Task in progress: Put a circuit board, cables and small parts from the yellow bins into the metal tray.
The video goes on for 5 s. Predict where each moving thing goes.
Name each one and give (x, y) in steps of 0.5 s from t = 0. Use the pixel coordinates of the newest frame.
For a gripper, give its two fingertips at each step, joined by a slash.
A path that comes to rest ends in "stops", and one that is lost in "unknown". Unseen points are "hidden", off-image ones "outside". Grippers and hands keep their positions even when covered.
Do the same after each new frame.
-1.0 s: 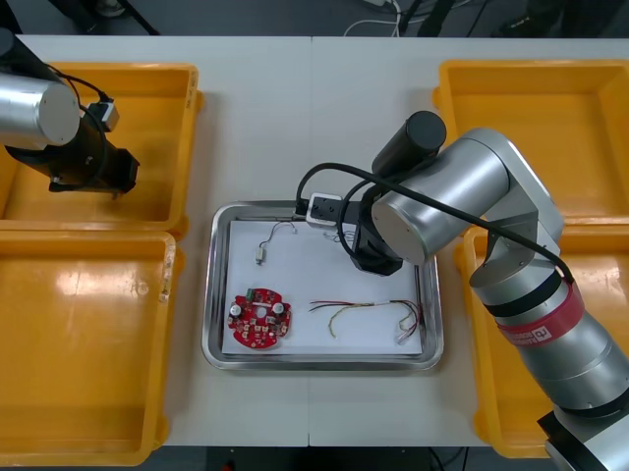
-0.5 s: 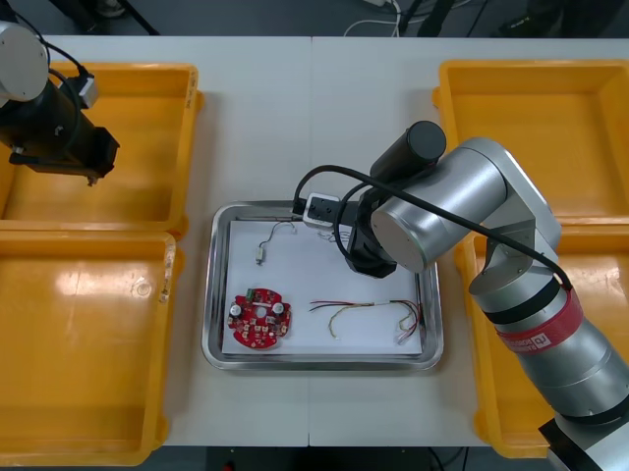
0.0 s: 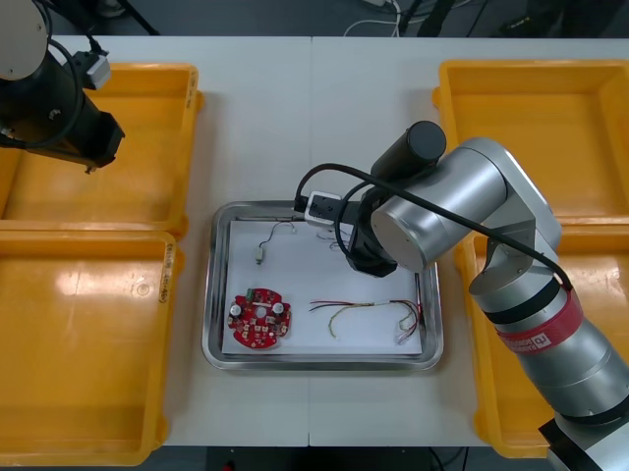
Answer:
small metal cylinder with wires: (90, 164) (140, 164) (192, 190) hidden hidden hidden hidden hidden (271, 252) stops
robot's left gripper: (102, 161)/(95, 160) (147, 160)/(140, 160) (212, 190)/(206, 190) (246, 223)/(240, 223) (269, 242)/(263, 242) (274, 244)/(269, 244) (286, 242)/(256, 243) (278, 240)/(247, 242) (257, 219)/(223, 225) (199, 192)/(164, 194) (128, 191)/(93, 192)
robot's right gripper: (357, 252)/(365, 222) (387, 255)/(397, 226) (427, 195)/(446, 171) (502, 159)/(529, 139) (571, 147)/(605, 132) (594, 178)/outside (619, 220)/outside (622, 247)/outside (623, 250)/outside (623, 250)/outside (619, 244)/outside

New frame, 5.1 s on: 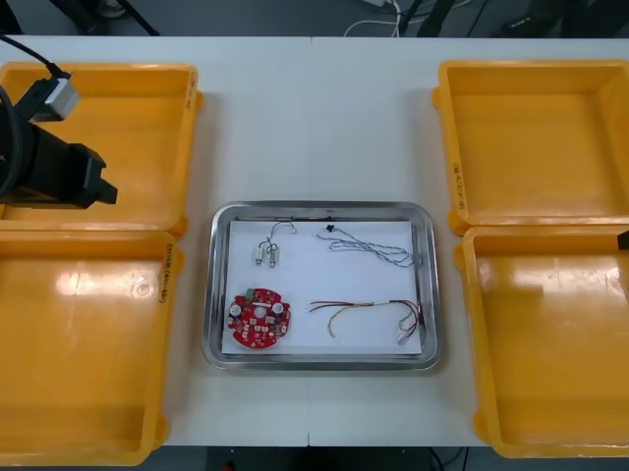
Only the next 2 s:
robot's left gripper: (116, 197)/(82, 197) (56, 232)/(19, 235) (35, 268)/outside (29, 276)/outside (29, 272)/outside
robot's right gripper: (618, 245)/outside (614, 257)/outside stops

